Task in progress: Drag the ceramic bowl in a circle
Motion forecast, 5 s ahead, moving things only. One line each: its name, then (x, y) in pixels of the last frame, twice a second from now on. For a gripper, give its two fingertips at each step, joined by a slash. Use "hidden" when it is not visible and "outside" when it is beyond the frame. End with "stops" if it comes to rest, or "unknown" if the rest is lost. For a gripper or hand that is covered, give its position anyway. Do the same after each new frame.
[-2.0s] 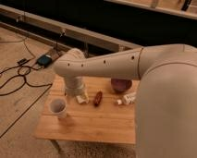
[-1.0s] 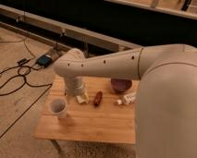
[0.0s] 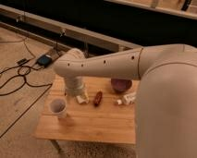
purple ceramic bowl: (121, 84) (121, 84) (121, 84) (121, 84) (121, 84) (121, 84) (121, 84) (121, 84) (122, 84) (125, 86) (129, 82)
robot's right gripper: (69, 104)/(88, 102) (69, 104)/(88, 102) (69, 104)/(88, 102) (70, 104)/(89, 102) (87, 98)/(104, 96) (94, 92)/(109, 89) (99, 90)/(113, 87) (103, 89)/(117, 86) (107, 90)/(116, 88) (114, 90)/(115, 90) (116, 86)/(117, 86)

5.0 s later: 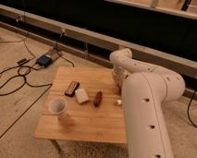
purple ceramic bowl: (129, 82) (119, 80) (109, 78) (110, 82) (114, 87) (119, 90) (128, 84) (118, 76) (106, 78) (101, 84) (106, 92)
small reddish-brown bottle: (98, 99) (98, 99) (98, 99) (98, 101) (99, 103) (100, 104) (100, 104) (100, 104) (100, 104) (100, 104) (101, 106)
robot's right gripper: (116, 86)/(117, 86) (108, 81)/(109, 80) (96, 80)/(97, 80) (90, 86)/(91, 86) (99, 92)/(100, 92) (111, 91)/(112, 91) (115, 84)/(116, 84) (107, 79)/(108, 79) (93, 79)/(93, 79) (89, 89)/(90, 88) (96, 96)/(97, 96)

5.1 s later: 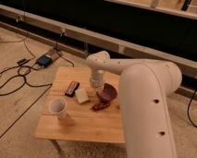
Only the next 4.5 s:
purple ceramic bowl: (107, 93) (120, 92) (129, 87) hidden (107, 79) (109, 84) (113, 86) (114, 87) (113, 87) (112, 88)
robot's right gripper: (98, 96)/(99, 96) (112, 92)/(113, 92) (118, 85)/(119, 84) (110, 79)/(111, 79) (97, 81)/(98, 81) (98, 88)/(99, 88) (98, 90)/(108, 89) (97, 92)/(111, 89) (99, 93)/(113, 89) (96, 90)/(111, 86)

